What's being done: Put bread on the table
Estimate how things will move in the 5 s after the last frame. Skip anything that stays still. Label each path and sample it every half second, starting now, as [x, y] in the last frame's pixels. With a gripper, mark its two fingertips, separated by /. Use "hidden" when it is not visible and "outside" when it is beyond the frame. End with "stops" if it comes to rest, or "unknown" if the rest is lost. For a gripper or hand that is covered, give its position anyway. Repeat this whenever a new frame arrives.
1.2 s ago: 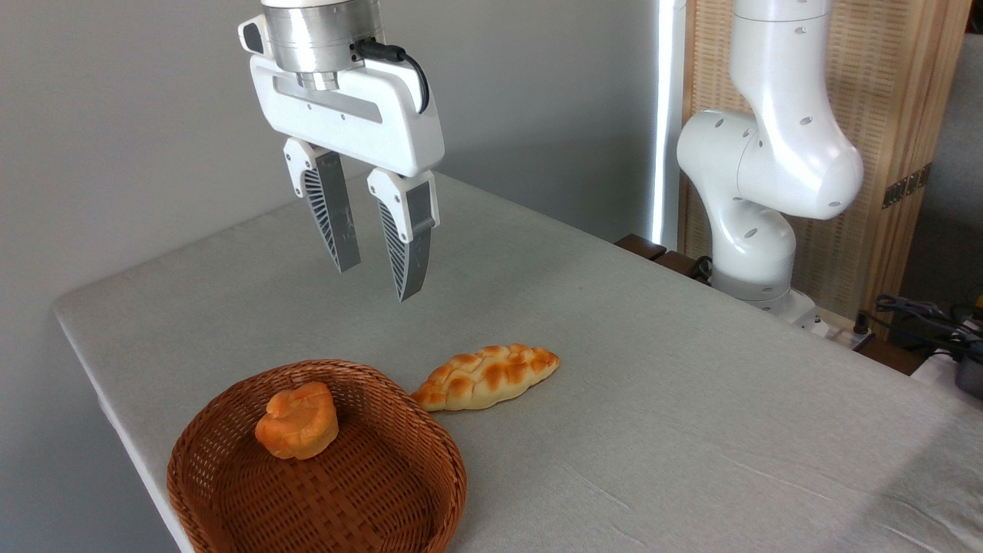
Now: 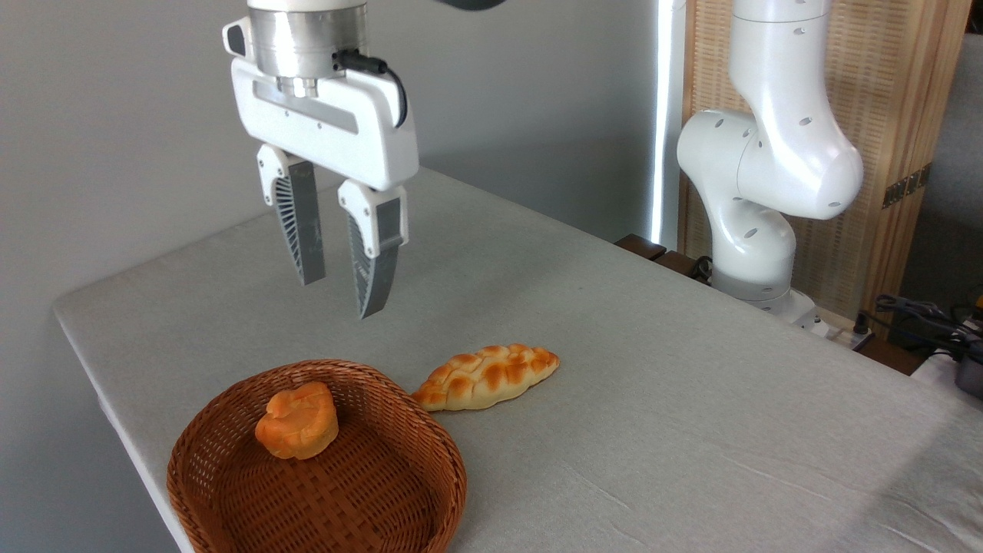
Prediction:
round orange bread roll: [298, 421] [298, 421] [298, 421] [294, 419] [286, 414] [277, 410] [325, 403] [458, 394] [567, 391] [581, 406] [590, 407]
robot gripper: [313, 280]/[370, 313] [285, 335]/[331, 373] [281, 374]/[317, 411] [286, 390]/[315, 422] [277, 393]/[300, 417] [269, 396]/[285, 412] [316, 395]/[329, 406] [447, 388]/[460, 398] [552, 383]/[568, 393] [552, 382]/[580, 400] [518, 363]/[564, 393]

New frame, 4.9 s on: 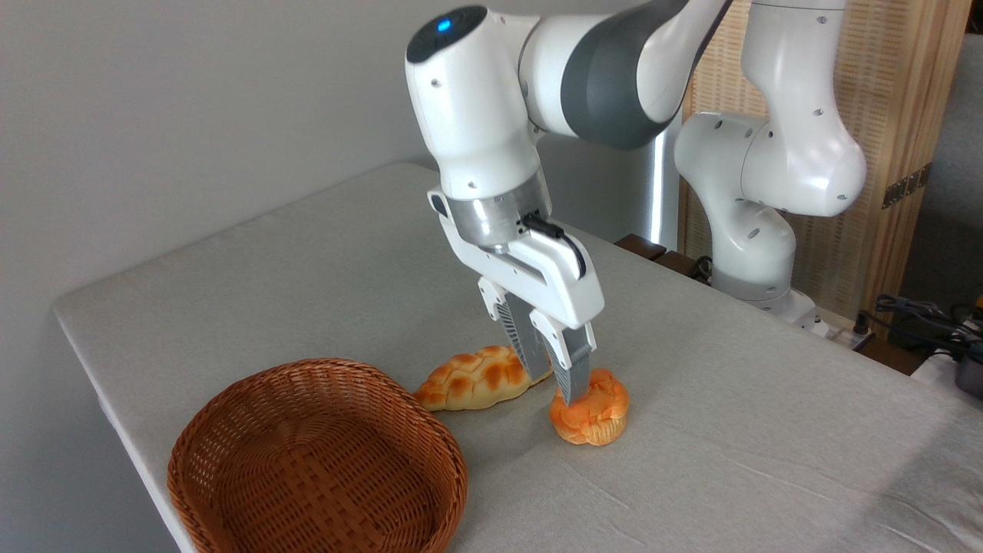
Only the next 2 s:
robot gripper: [541, 375]/[578, 402] [433, 297]/[490, 329] [378, 263]/[437, 293] stops

